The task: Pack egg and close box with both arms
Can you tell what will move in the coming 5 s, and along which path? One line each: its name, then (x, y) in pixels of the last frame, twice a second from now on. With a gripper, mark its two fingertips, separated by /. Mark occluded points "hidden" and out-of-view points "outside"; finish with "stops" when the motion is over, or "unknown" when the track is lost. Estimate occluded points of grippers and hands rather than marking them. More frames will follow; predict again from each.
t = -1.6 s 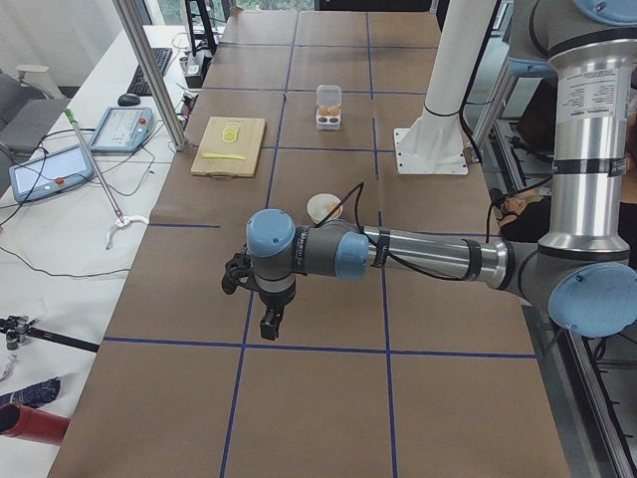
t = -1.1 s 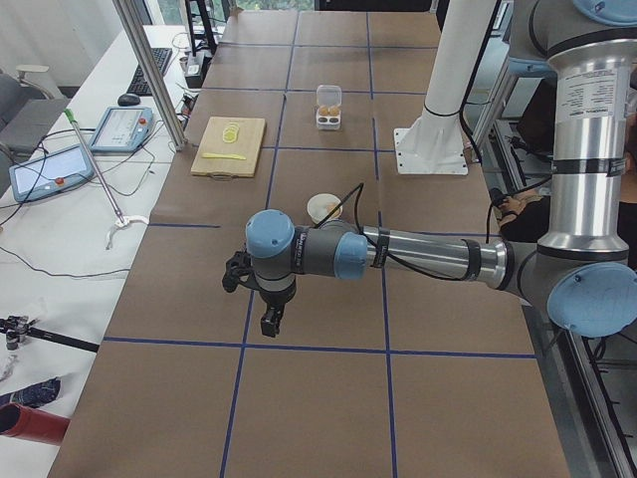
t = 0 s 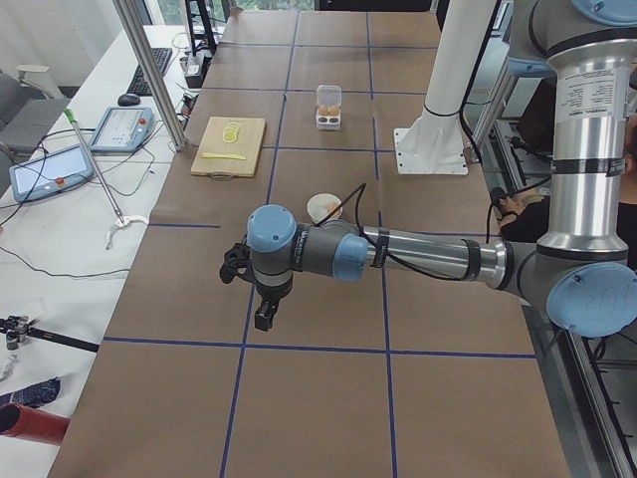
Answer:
robot's left gripper: (268, 325)/(283, 293) (270, 322)/(285, 290) (269, 314)/(285, 282) (276, 289)/(294, 261) (283, 242)/(304, 222) (300, 214)/(321, 200) (312, 207)/(333, 195) (316, 209)/(334, 199) (316, 213)/(333, 204) (317, 214)/(334, 205) (321, 215)/(338, 206)

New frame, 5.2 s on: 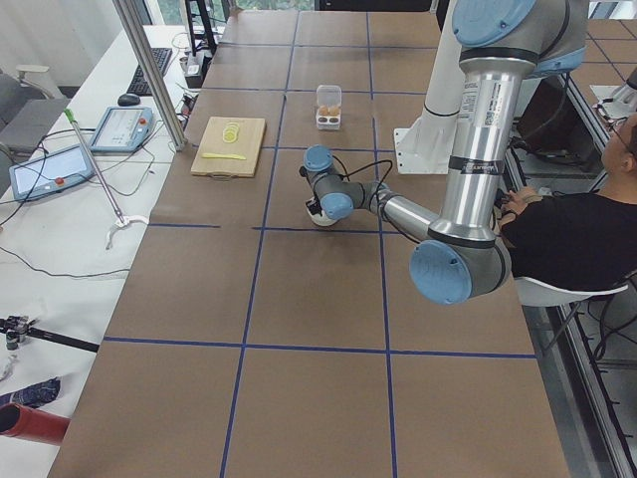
brown egg: hidden hidden hidden hidden hidden (312, 194) (317, 167) (325, 134) (329, 110) stops
robot's left gripper: (321, 215)/(338, 207) (321, 218)/(338, 209) (323, 218)/(338, 210) (326, 217)/(337, 211) (322, 212)/(333, 207) (305, 201)/(315, 196) (315, 172)/(322, 163) (338, 136)/(339, 126) (340, 119)/(339, 109) (333, 118)/(333, 107) (332, 117)/(331, 106)

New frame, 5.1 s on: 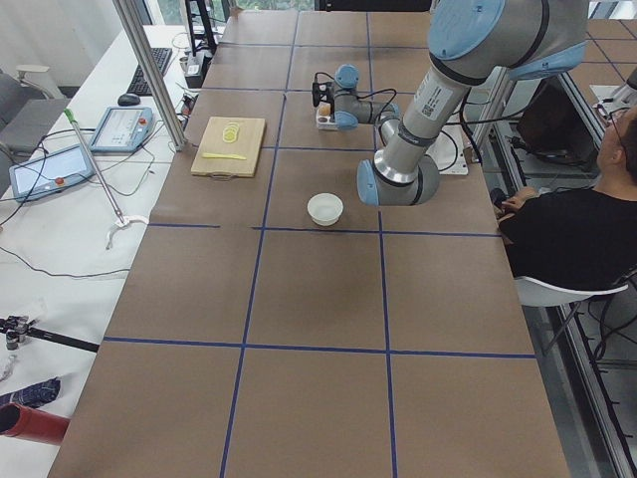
robot's left gripper: (332, 117)/(331, 106) (332, 121)/(331, 103) (325, 124)/(325, 106) (303, 139)/(307, 121) (276, 168)/(286, 151) (266, 182)/(277, 165) (261, 191)/(274, 174) (247, 232)/(264, 214) (223, 304)/(247, 281) (237, 352)/(258, 320) (265, 347)/(279, 312)
robot's right gripper: (329, 15)/(326, 9) (329, 15)/(326, 9) (328, 17)/(325, 11) (323, 36)/(322, 30) (318, 74)/(320, 69) (319, 110)/(321, 103) (317, 105)/(320, 99) (308, 73)/(311, 67) (309, 31)/(308, 25) (316, 15)/(315, 10) (315, 12)/(315, 6)

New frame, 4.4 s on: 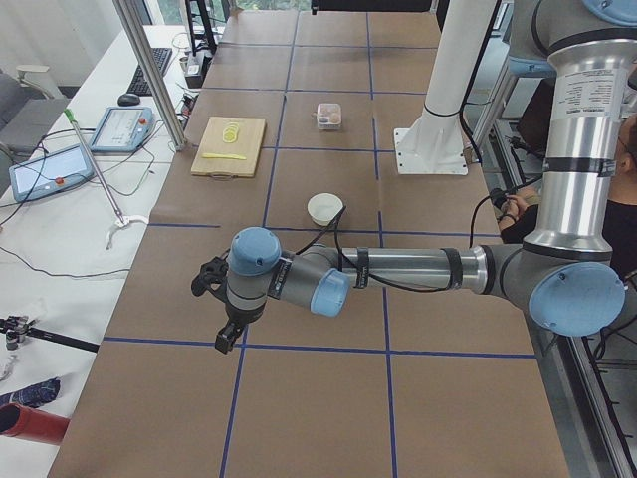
robot's left gripper: (231, 348)/(253, 317) (261, 345)/(275, 311) (272, 352)/(286, 316) (278, 360)/(291, 324) (275, 360)/(289, 325) (269, 355)/(284, 320) (269, 353)/(284, 318) (270, 343)/(282, 309) (275, 340)/(285, 307) (283, 347)/(296, 315) (292, 338)/(304, 305)

